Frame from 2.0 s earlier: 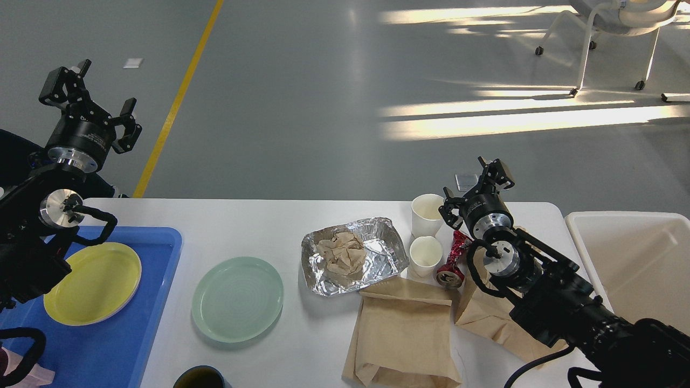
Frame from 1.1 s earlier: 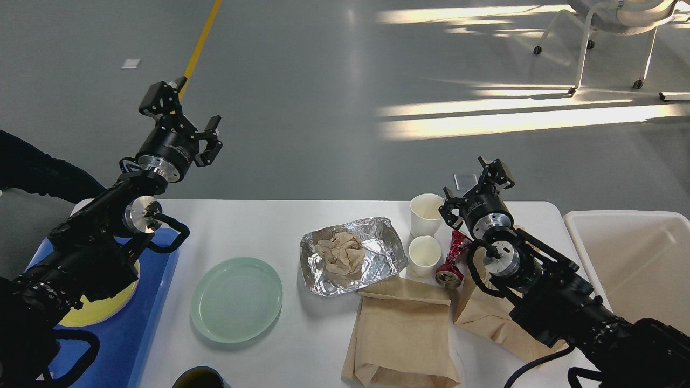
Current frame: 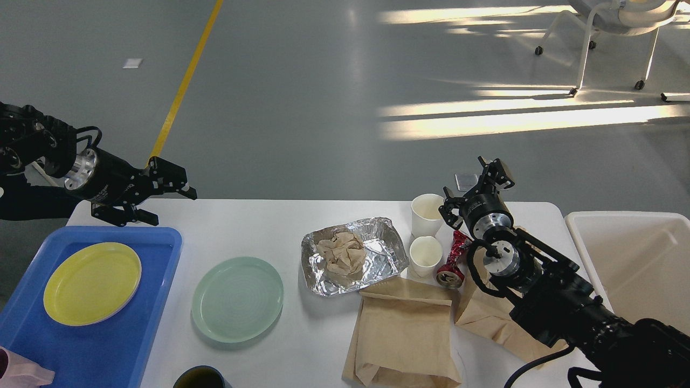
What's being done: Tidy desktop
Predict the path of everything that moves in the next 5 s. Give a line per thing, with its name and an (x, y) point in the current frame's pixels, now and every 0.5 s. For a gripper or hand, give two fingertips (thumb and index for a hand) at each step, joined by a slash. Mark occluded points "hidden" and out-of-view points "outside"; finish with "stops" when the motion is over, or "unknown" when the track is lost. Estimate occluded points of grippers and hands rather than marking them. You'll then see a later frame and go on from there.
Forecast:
dark teal mug: (202, 387) (202, 387) (202, 387) (202, 387) (202, 387) (202, 387) (202, 387) (205, 387) (228, 363) (219, 323) (120, 323)
robot's left gripper: (191, 189)/(155, 211) (208, 205)/(164, 214) (206, 267)/(158, 270) (198, 336)/(148, 327) (189, 359)/(139, 348) (200, 374)/(151, 362) (204, 378)/(163, 367) (188, 377)/(183, 375) (203, 360)/(203, 360) (191, 311)/(191, 311) (85, 327)/(85, 327)

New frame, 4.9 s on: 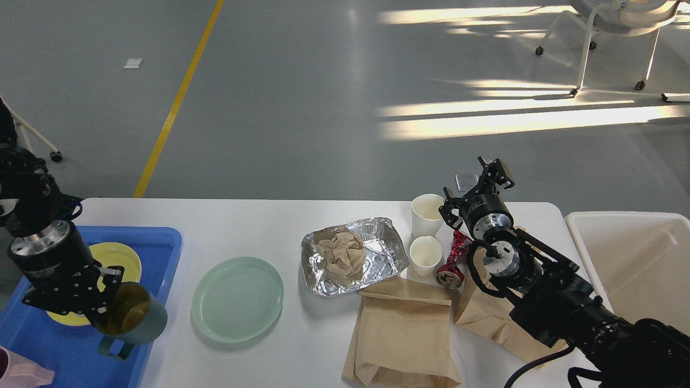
dark teal mug: (132, 318) (82, 339) (97, 348) (97, 354) stops
robot's left gripper: (107, 313)/(107, 313) (39, 351)/(39, 351) (69, 358)/(69, 358) (72, 361)/(56, 366) (73, 339)/(18, 356) (82, 241)/(23, 248) (156, 228)/(104, 223) (198, 280)/(154, 278) (212, 286)/(171, 285) (213, 292)/(174, 293) (198, 304)/(197, 305)

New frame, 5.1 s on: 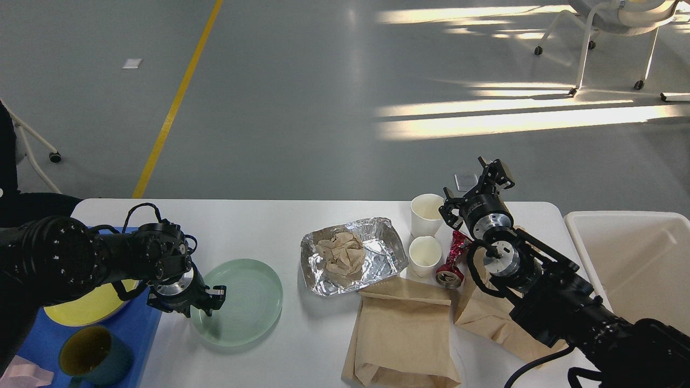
robot's left gripper: (191, 316)/(191, 316) (183, 302)/(183, 302) (176, 268)/(176, 268) (197, 262)/(161, 268) (188, 259)/(140, 263) (173, 256)/(121, 256) (191, 263)/(144, 263) (217, 283)/(176, 283) (212, 297)/(179, 298) (205, 303)/(174, 303) (190, 309)/(190, 309)

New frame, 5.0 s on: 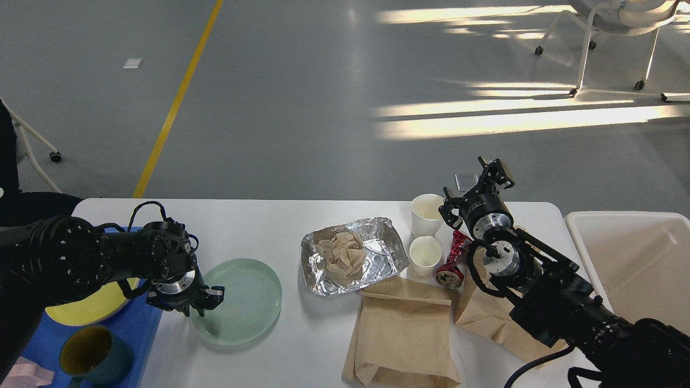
pale green plate: (236, 302) (235, 294) (206, 240) (125, 233) (91, 253) (95, 263) (102, 268) (82, 265) (90, 283) stops
robot's left gripper: (191, 309)/(190, 309) (187, 294)/(187, 294) (158, 228)/(158, 228) (53, 257)/(53, 257) (20, 281)/(20, 281) (43, 291)/(43, 291) (50, 297)/(50, 297) (26, 295)/(26, 295) (42, 283)/(14, 306) (13, 241)/outside (35, 206)/(37, 250)

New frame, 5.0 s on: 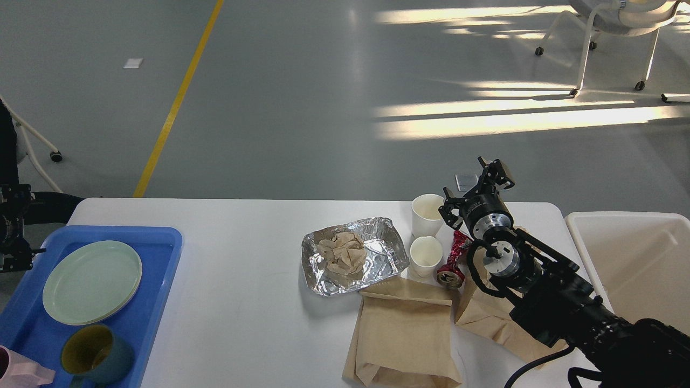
robot's left gripper: (35, 207)/(36, 251) (59, 155)/(97, 186) (68, 156)/(107, 185) (104, 146)/(136, 180) (119, 165)/(150, 199) (135, 171)/(170, 201) (120, 166)/(162, 189) stops

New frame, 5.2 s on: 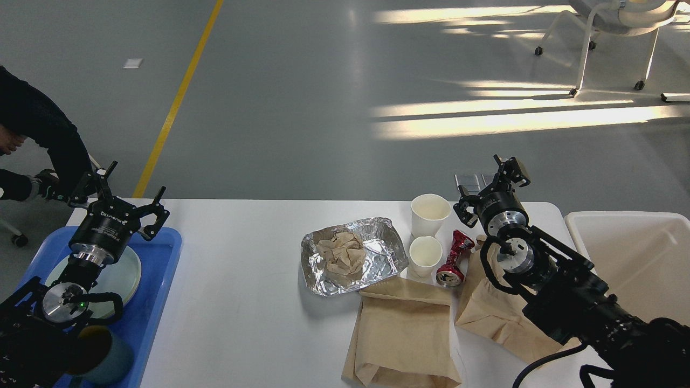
large white paper cup: (429, 214) (429, 214) (429, 214) (429, 214) (429, 214) (429, 214) (429, 214) (429, 214) (428, 216) (428, 205) (433, 163)
human hand: (22, 140)/(13, 151) (29, 126)/(26, 137) (28, 119)/(23, 129) (28, 121)/(25, 135) outside outside outside outside (13, 172)/(10, 181) (19, 157)/(13, 166) (15, 147)/(9, 156)
robot's right gripper: (497, 156)/(466, 183) (540, 149)/(506, 177) (580, 118)/(547, 151) (515, 96)/(518, 134) (480, 156)/(517, 175) (464, 152)/(511, 161) (442, 165)/(482, 184) (433, 198)/(468, 216) (440, 205)/(454, 212) (441, 212)/(441, 212) (458, 137)/(458, 137)

